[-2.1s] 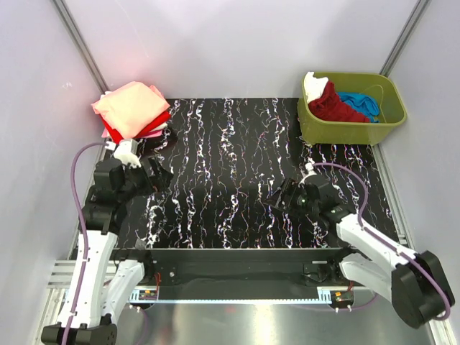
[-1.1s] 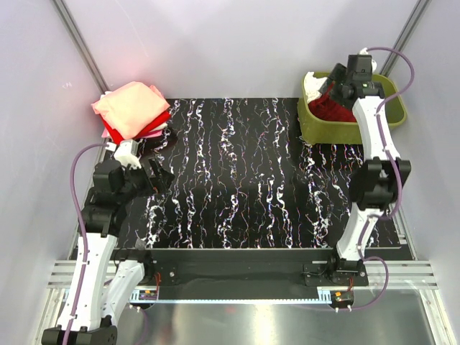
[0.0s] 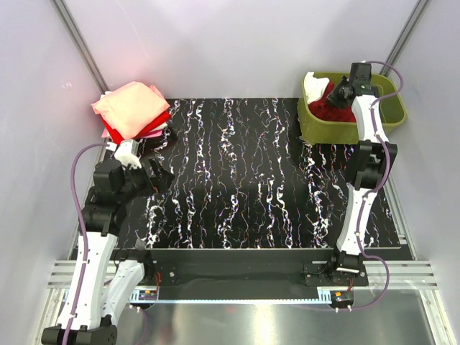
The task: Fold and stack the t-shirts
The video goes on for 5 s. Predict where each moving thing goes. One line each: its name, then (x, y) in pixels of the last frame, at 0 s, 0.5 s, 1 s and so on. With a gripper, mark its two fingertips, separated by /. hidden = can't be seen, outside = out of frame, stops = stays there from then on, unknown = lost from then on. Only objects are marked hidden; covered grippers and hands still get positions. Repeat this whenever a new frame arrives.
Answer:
dark red t-shirt: (335, 109) (315, 124) (272, 156) (230, 187) (229, 188) (229, 188) (225, 188) (225, 190) (247, 205) stops
left gripper: (151, 159)/(172, 176) (151, 159)/(172, 176) (151, 159)/(172, 176) (150, 159)/(172, 176) (154, 159)/(175, 177) (155, 160)/(176, 178) (155, 160)/(176, 178) (157, 160)/(177, 178) (165, 162)/(182, 184) (197, 164)/(199, 191) (247, 151)/(244, 179)
right gripper: (328, 98)/(333, 103) (327, 108)/(333, 115) (321, 129)/(331, 144) (316, 151)/(330, 174) (265, 189)/(283, 198) (241, 212)/(253, 216) (258, 179)/(265, 184) (279, 157)/(282, 161) (313, 209)/(315, 214) (302, 217)/(306, 221) (293, 221)/(297, 224)

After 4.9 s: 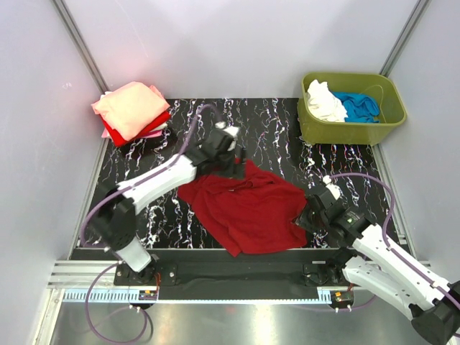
dark red t-shirt: (248, 206) (248, 206) (245, 206) (235, 180) (235, 200) (239, 191) (227, 172) (213, 161) stops
left gripper: (243, 149)/(241, 178) (264, 158)/(256, 183) (241, 165)/(238, 168) (166, 141)/(167, 144) (82, 161)/(87, 165) (121, 117)/(128, 119) (152, 126)/(163, 140) (158, 170)/(172, 197) (173, 196)/(181, 221) (178, 208)/(184, 229) (175, 216)/(179, 225)
right gripper: (293, 221)/(297, 224) (293, 221)/(297, 224) (295, 213)/(299, 216) (326, 155)/(329, 159) outside (296, 82)/(308, 83) (294, 121)/(308, 125) (289, 164)/(307, 171) (280, 169)/(300, 176) (280, 172)/(300, 180) (288, 179)/(306, 188)

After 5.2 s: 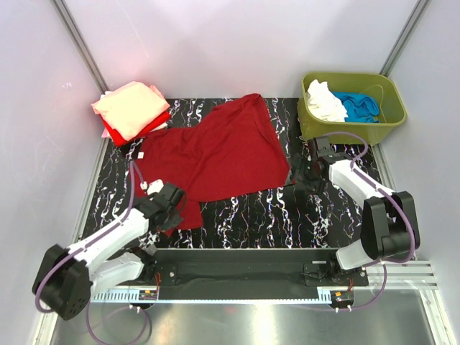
dark red t-shirt: (213, 159) (213, 159) (216, 158) (223, 161) (227, 188) (241, 225) (236, 246) (250, 223) (238, 201) (233, 198) (232, 198)
left gripper: (175, 219)/(177, 224) (174, 218)/(176, 222) (171, 212)/(173, 217) (144, 178)/(146, 182) (95, 154)/(98, 158) (61, 190)/(68, 194) (28, 232)/(36, 236) (78, 165)/(83, 168) (156, 107)/(169, 108) (168, 129)/(184, 129) (163, 157)/(179, 162)
right gripper: (290, 181)/(308, 191) (289, 179)/(299, 185) (288, 174)/(291, 177) (312, 163)/(315, 166) (358, 162)/(360, 166) (400, 184)/(403, 187) outside (395, 127)/(397, 132) (319, 136)/(334, 142) (274, 147)/(295, 151) (241, 149)/(263, 150)

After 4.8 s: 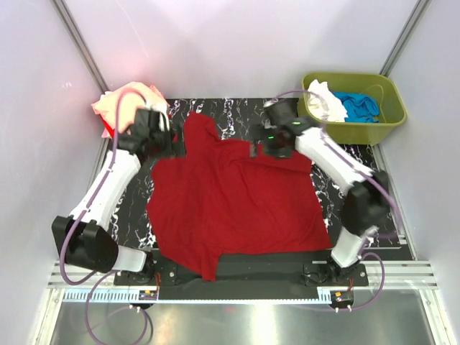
left gripper: (167, 154)/(182, 155) (154, 163)/(173, 178) (150, 169)/(170, 184) (150, 169)/(170, 184) (150, 169)/(170, 183) (151, 168)/(170, 183) (157, 164)/(172, 184) (187, 137)/(193, 160) (187, 148)/(195, 173) (174, 163)/(186, 186) (172, 156)/(183, 182)
right gripper: (252, 155)/(276, 157) (218, 136)/(236, 137) (214, 135)/(221, 137) (221, 132)/(226, 134) (230, 126)/(234, 130) (231, 115)/(245, 129) (251, 114)/(267, 126) (275, 152)/(299, 159) (271, 156)/(295, 160) (267, 147)/(290, 151) (263, 142)/(287, 145)

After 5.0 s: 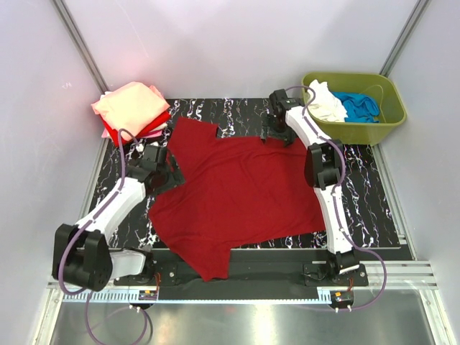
dark red t-shirt: (234, 192) (234, 190) (236, 186) (236, 185) (236, 185) (236, 185) (236, 185) (236, 184) (236, 184) (235, 182) (234, 178)
left gripper: (172, 156)/(183, 182) (168, 159)/(180, 187) (168, 170)/(180, 197) (180, 203)/(191, 231) (201, 235)/(206, 264) (205, 256)/(206, 262) (201, 244)/(201, 248) (197, 243)/(197, 248) (193, 243)/(192, 247) (187, 232)/(185, 236) (183, 210)/(180, 212)
right gripper: (263, 142)/(287, 145) (260, 127)/(281, 132) (265, 117)/(281, 122) (266, 124)/(285, 129) (284, 188)/(304, 193) (292, 195)/(310, 201) (317, 205)/(337, 227) (327, 208)/(338, 226) (330, 211)/(334, 216) (329, 209)/(332, 213) (326, 198)/(329, 201)

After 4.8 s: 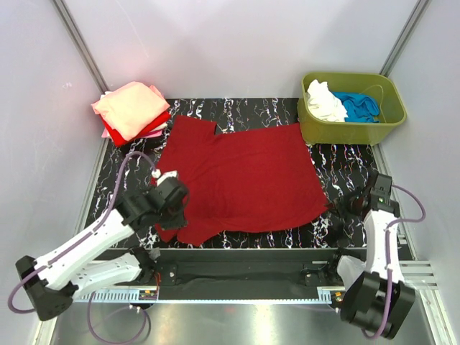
dark red t-shirt: (234, 180) (233, 173) (233, 171) (233, 171) (233, 171) (234, 172) (235, 173) (237, 175) stops
left gripper: (182, 222)/(179, 226) (186, 190)/(182, 192) (183, 180)/(179, 181) (179, 163)/(157, 169) (178, 197)/(155, 213) (172, 209)/(156, 224) (165, 209)/(156, 219) (160, 209)/(157, 214) (176, 202)/(162, 216) (194, 201)/(174, 217) (201, 201)/(183, 214)
right gripper: (327, 206)/(330, 208) (324, 187)/(327, 190) (317, 176)/(320, 179) (329, 150)/(334, 174) (319, 176)/(330, 200) (319, 187)/(329, 204) (325, 188)/(331, 198) (330, 192)/(333, 196) (326, 188)/(338, 209) (300, 196)/(317, 217) (286, 205)/(303, 223)

